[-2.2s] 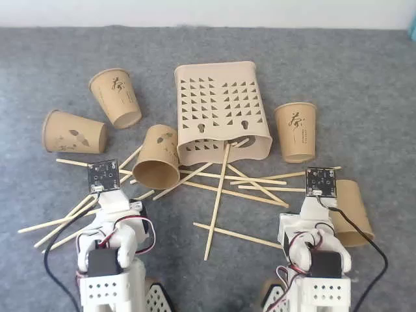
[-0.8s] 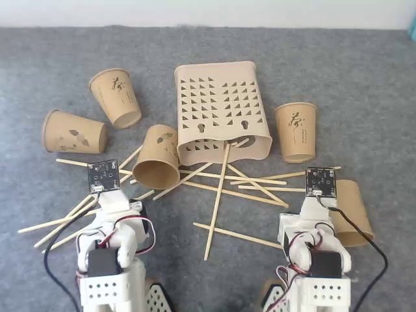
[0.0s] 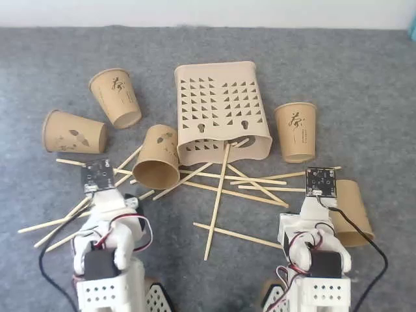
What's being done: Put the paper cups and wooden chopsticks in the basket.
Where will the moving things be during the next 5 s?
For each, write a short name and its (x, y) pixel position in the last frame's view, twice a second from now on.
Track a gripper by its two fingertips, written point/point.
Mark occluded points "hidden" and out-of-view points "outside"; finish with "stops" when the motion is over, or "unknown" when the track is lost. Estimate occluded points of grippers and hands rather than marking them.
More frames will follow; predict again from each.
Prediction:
beige plastic basket: (222, 112) (222, 112) (222, 112) (222, 112) (219, 110) (219, 105) (210, 102) (216, 84) (221, 71) (224, 62) (222, 59)
wooden chopstick: (217, 201) (217, 201) (217, 201) (217, 201) (215, 201) (216, 200) (221, 204) (207, 201) (203, 200) stops
left gripper: (118, 200)/(125, 198) (110, 180)/(118, 176) (126, 161)/(134, 158) (156, 148)/(167, 149) (163, 141)/(185, 140) (165, 131)/(176, 127) (157, 107)/(165, 104) (164, 81)/(170, 79) (170, 68)/(176, 66) (174, 60)/(181, 57) (175, 58)/(181, 55)
right gripper: (305, 217)/(298, 216) (311, 201)/(304, 199) (315, 193)/(308, 191) stops

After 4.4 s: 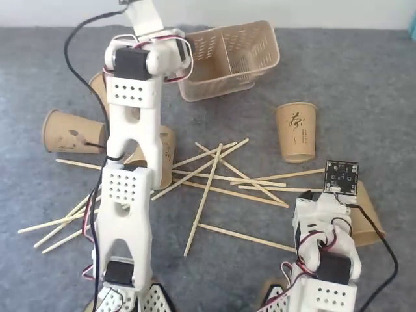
beige plastic basket: (224, 63) (222, 60) (221, 56) (219, 56) (220, 69) (223, 82) (223, 87) (223, 91) stops
left gripper: (174, 60)/(181, 58) (175, 58)/(181, 56) (175, 56)/(182, 53) (175, 56)/(181, 53) (172, 62)/(178, 60) (174, 69)/(180, 68) (174, 72)/(180, 72) (172, 74)/(178, 75) (171, 78)/(178, 78) (168, 77)/(181, 76) (153, 86)/(178, 83)

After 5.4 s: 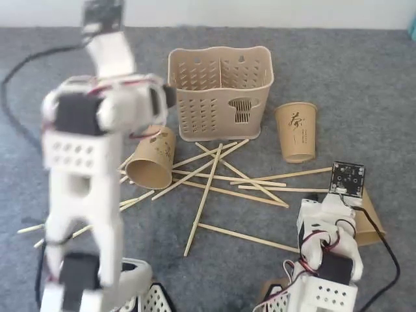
brown paper cup: (357, 213) (357, 213) (355, 213) (355, 213) (355, 212) (348, 208) (347, 196) (357, 181) (333, 129) (274, 77) (250, 68)
left gripper: (136, 101)/(172, 95) (99, 159)/(131, 155) (119, 185)/(149, 179) (124, 182)/(155, 177) (124, 182)/(155, 177) (125, 183)/(155, 178) (122, 181)/(152, 175) (116, 176)/(146, 170) (115, 174)/(144, 167) stops
right gripper: (320, 196)/(314, 194) (344, 189)/(337, 186) (365, 211)/(358, 207) (376, 227)/(400, 218) (368, 226)/(411, 223) (362, 216)/(377, 218) (359, 210)/(366, 213) (379, 183)/(385, 186) (358, 131)/(364, 133) (298, 82)/(305, 83) (275, 70)/(281, 71)

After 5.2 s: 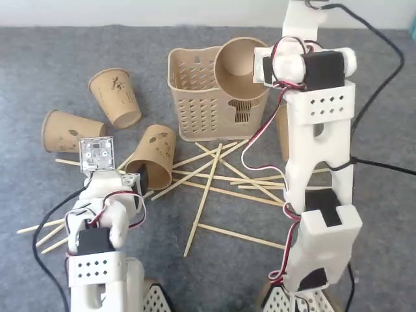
brown paper cup: (244, 68) (250, 68) (250, 67) (250, 67) (250, 67) (250, 67) (250, 67) (250, 63) (248, 55) (246, 67) (244, 77)
right gripper: (269, 70)/(276, 70) (273, 69)/(281, 71) (292, 97)/(301, 98) (289, 123)/(297, 123) (255, 133)/(262, 131) (246, 104)/(254, 103) (246, 103)/(254, 102) (249, 95)/(257, 94) (258, 79)/(265, 77) (266, 83)/(274, 82) (285, 103)/(293, 103)

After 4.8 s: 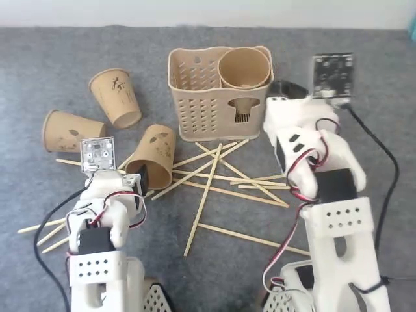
brown paper cup with leaf print: (153, 158) (153, 158) (153, 158) (153, 158) (151, 153) (149, 146) (166, 114) (188, 77) (210, 40) (243, 40) (250, 55)
left gripper: (115, 174)/(144, 166) (111, 170)/(142, 162) (115, 167)/(145, 163) (125, 165)/(153, 168) (128, 158)/(149, 162) (127, 149)/(137, 151) (141, 120)/(149, 120) (160, 86)/(167, 84) (178, 52)/(184, 49) (214, 51)/(220, 47) (222, 64)/(228, 60)
right gripper: (274, 83)/(282, 82) (301, 134)/(309, 135) (311, 157)/(319, 158) (310, 160)/(318, 162) (310, 161)/(318, 163) (309, 161)/(317, 163) (308, 161)/(316, 163) (306, 161)/(314, 163) stops

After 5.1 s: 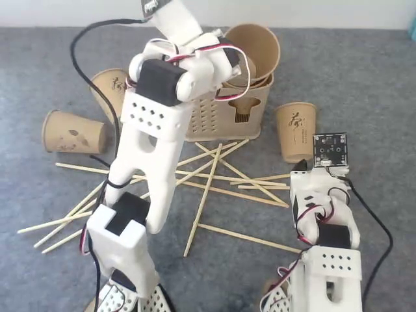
brown paper cup with leaf print: (250, 57) (247, 64) (245, 72) stops
brown paper cup with calligraphy: (296, 131) (296, 131) (296, 131) (296, 131) (296, 131) (296, 131) (296, 137) (292, 146) (288, 160) (287, 168) (288, 173)
left gripper: (222, 66)/(228, 62) (181, 67)/(201, 54) (138, 68)/(172, 45) (102, 132)/(131, 110) (97, 169)/(121, 153) stops
right gripper: (304, 161)/(311, 163) (311, 161)/(320, 163) (318, 161)/(329, 164) (321, 150)/(336, 154) (327, 107)/(342, 114) (302, 94)/(316, 103) (298, 107)/(311, 115) (297, 121)/(307, 125) (295, 143)/(302, 144) (298, 162)/(304, 162) (306, 168)/(312, 169)

